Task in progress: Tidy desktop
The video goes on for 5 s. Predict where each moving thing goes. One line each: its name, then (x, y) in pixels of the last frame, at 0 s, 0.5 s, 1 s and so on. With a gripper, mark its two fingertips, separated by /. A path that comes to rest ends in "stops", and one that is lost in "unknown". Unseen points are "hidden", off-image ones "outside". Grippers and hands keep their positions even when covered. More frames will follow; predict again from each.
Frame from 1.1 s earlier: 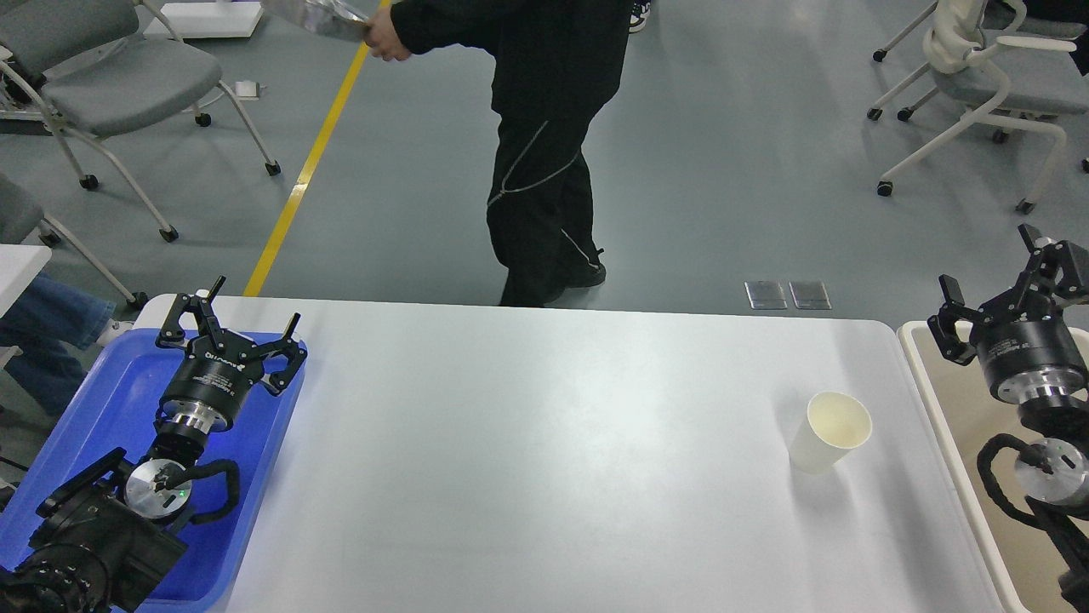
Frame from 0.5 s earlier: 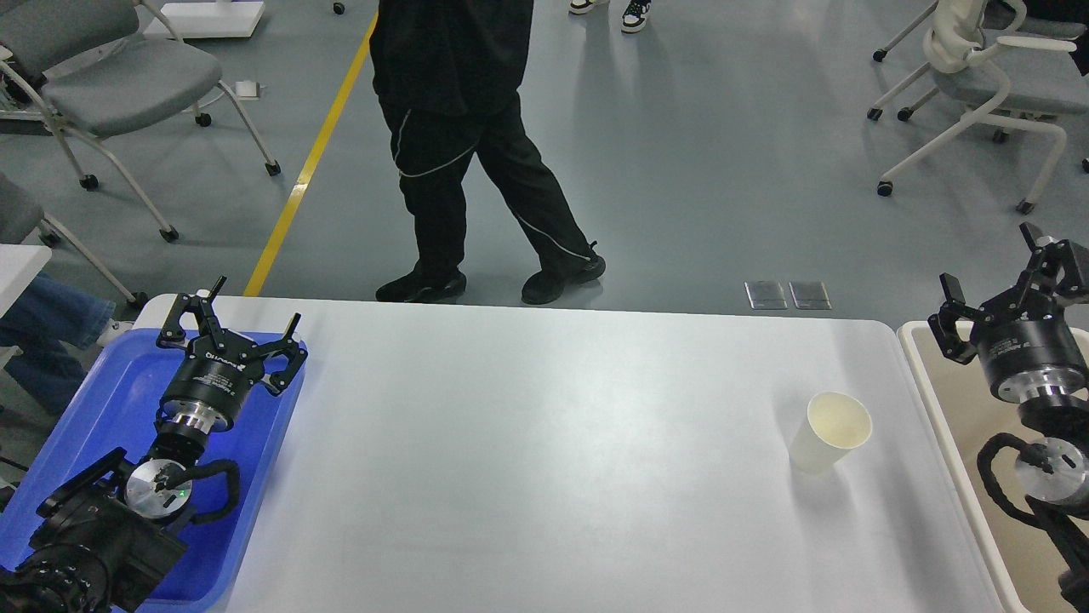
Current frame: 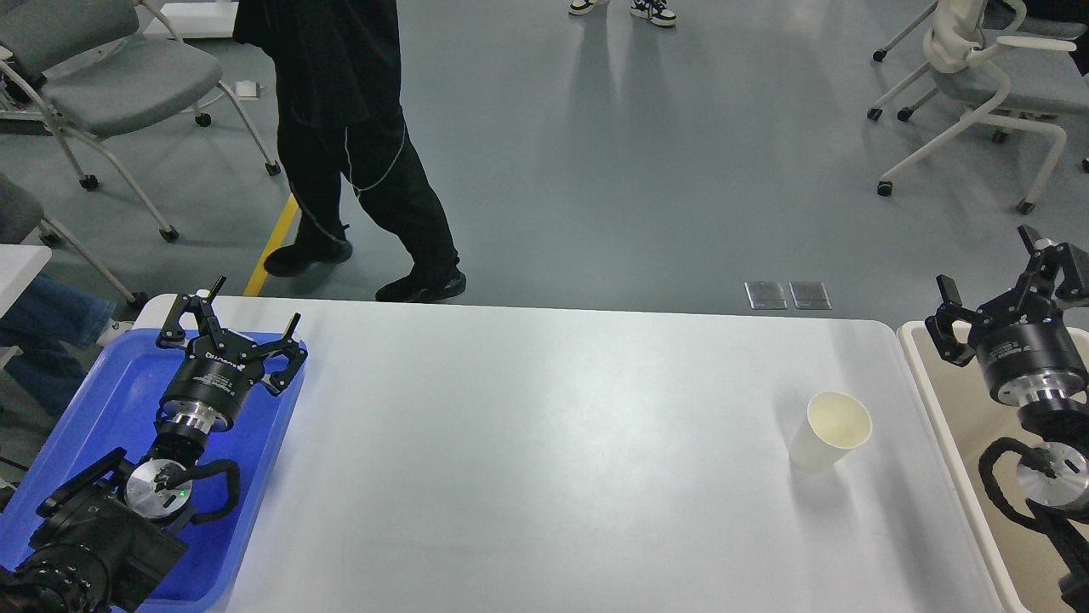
white paper cup: (829, 431) (829, 431) (829, 431) (829, 431) (829, 431) (829, 431) (829, 431) (828, 430) (823, 425) (802, 393) (773, 270)
robot's right gripper: (1034, 225)/(955, 269) (1045, 224)/(966, 268) (1057, 152)/(997, 214) (879, 160)/(905, 207) (827, 310)/(888, 303) (829, 414)/(887, 394) (839, 411)/(892, 398) (831, 413)/(857, 406) (825, 410)/(825, 410) (806, 384)/(806, 384) (776, 256)/(776, 256)

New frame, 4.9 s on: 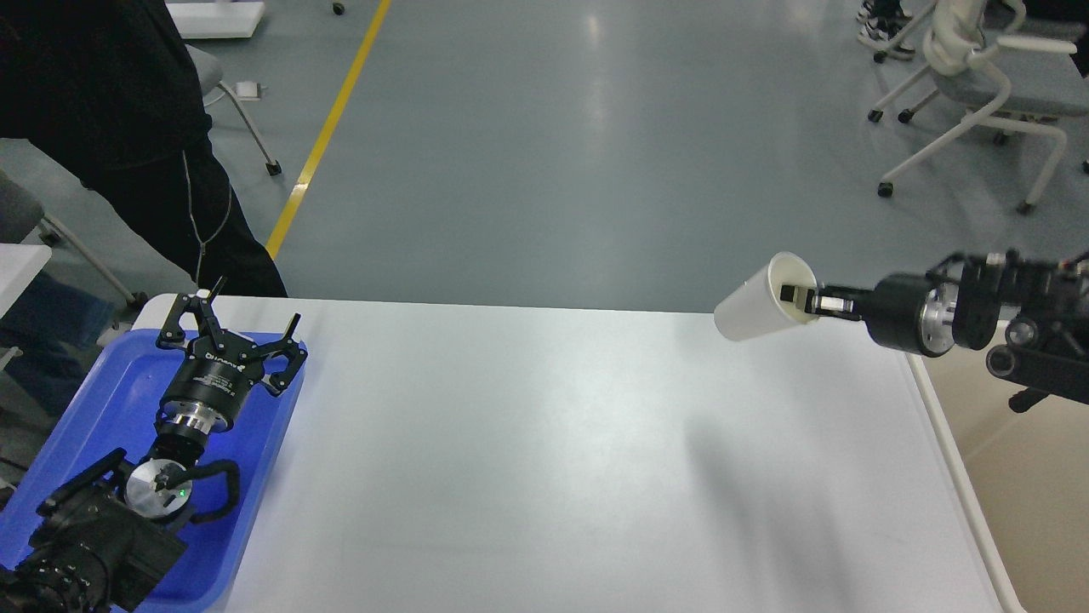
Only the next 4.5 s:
white paper cup: (766, 298) (803, 157) hidden hidden (1072, 429) (1064, 446) hidden hidden hidden hidden
robot's right gripper: (774, 287)/(774, 287) (830, 140)/(830, 140) outside outside outside outside (1078, 368)/outside outside/(1042, 193) (1083, 72)/(987, 134) (976, 241)/(906, 285)

